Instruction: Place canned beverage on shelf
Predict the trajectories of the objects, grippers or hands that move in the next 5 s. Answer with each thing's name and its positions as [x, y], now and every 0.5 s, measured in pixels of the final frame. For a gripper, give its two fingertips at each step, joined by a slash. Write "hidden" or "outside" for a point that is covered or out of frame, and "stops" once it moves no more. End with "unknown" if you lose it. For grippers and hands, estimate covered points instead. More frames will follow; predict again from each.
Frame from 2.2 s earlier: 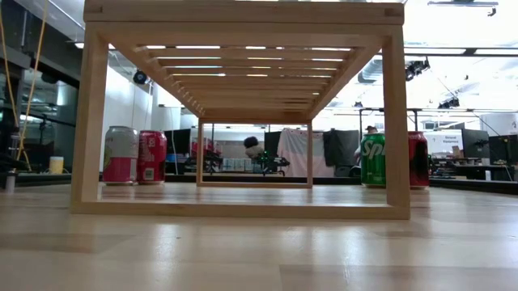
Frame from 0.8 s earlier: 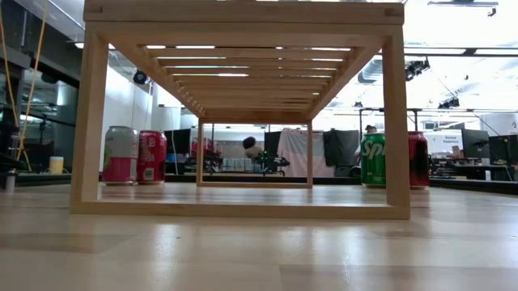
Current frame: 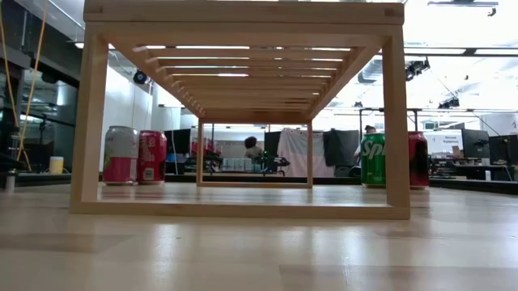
dark red soda can: [413, 160] [413, 160] [413, 160] [413, 160] [413, 160] [413, 160] [416, 154] [416, 101] [401, 0] hidden hidden
right gripper: outside outside outside [384, 42]/[414, 54] [388, 79]/[417, 87] [398, 129]/[418, 129] [402, 139]/[416, 137] [399, 93]/[412, 90] outside outside outside

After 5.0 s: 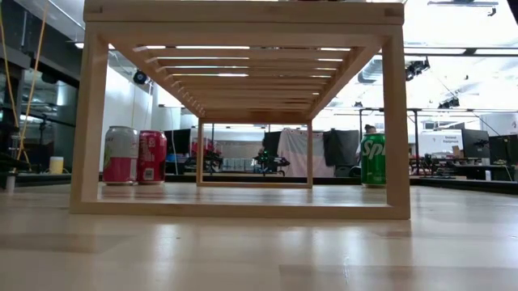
left gripper: outside outside outside outside outside outside [146, 120]/[174, 117] [145, 135]/[172, 133] [141, 138]/[169, 137] [136, 146]/[163, 145] outside

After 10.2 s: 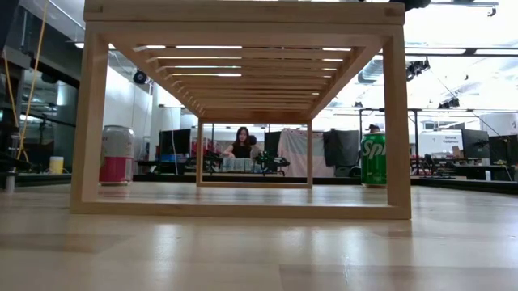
green Sprite can: [376, 161] [376, 161] [376, 161] [376, 161] [376, 161] [378, 114] [364, 44] [333, 22] [313, 10] [309, 13] [307, 15]
right gripper: outside outside [363, 76]/[403, 85] [360, 126]/[396, 127] [361, 146]/[393, 144] [365, 102]/[394, 102] [364, 43]/[393, 44] outside outside outside outside

